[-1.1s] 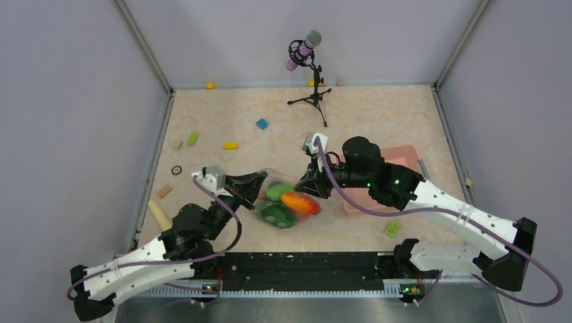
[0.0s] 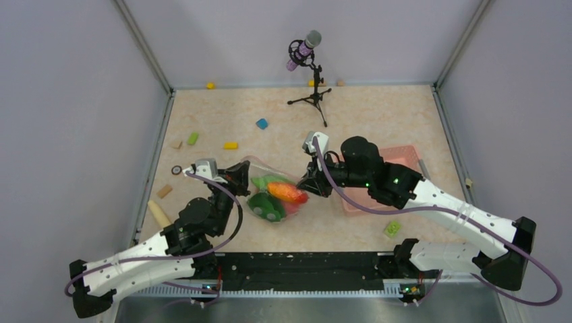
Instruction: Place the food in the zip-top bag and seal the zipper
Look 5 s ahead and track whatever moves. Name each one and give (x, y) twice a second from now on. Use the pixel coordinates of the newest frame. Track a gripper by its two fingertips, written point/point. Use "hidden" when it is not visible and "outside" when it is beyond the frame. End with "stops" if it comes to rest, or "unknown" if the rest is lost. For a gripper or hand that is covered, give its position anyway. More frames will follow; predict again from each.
clear zip-top bag of toy food: (276, 191) (276, 189) (275, 187) (275, 186) (273, 183) (277, 181) (267, 188) (277, 169) (285, 152) (277, 150) (275, 149)
left gripper: (248, 161)/(249, 165) (245, 161)/(246, 164) (241, 158)/(243, 162) (242, 157)/(244, 161) (239, 156)/(241, 160) (249, 157)/(250, 160) (255, 156)/(254, 160) (266, 135)/(267, 139) (274, 113)/(278, 119) (262, 93)/(271, 110) (229, 120)/(248, 139)
right gripper: (297, 185)/(299, 187) (305, 184)/(306, 187) (311, 182)/(313, 185) (313, 181)/(315, 184) (310, 186)/(325, 168) (323, 175)/(345, 153) (334, 166)/(361, 147) (331, 166)/(359, 149) (329, 165)/(357, 150) (335, 161)/(359, 148) (338, 160)/(357, 147)

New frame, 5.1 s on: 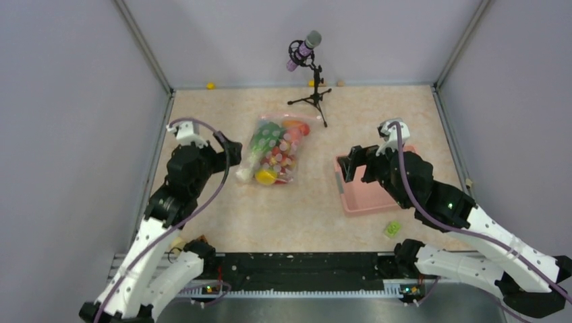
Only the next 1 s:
left gripper: (218, 132)/(240, 152) (192, 146)/(221, 154) (190, 143)/(219, 153)

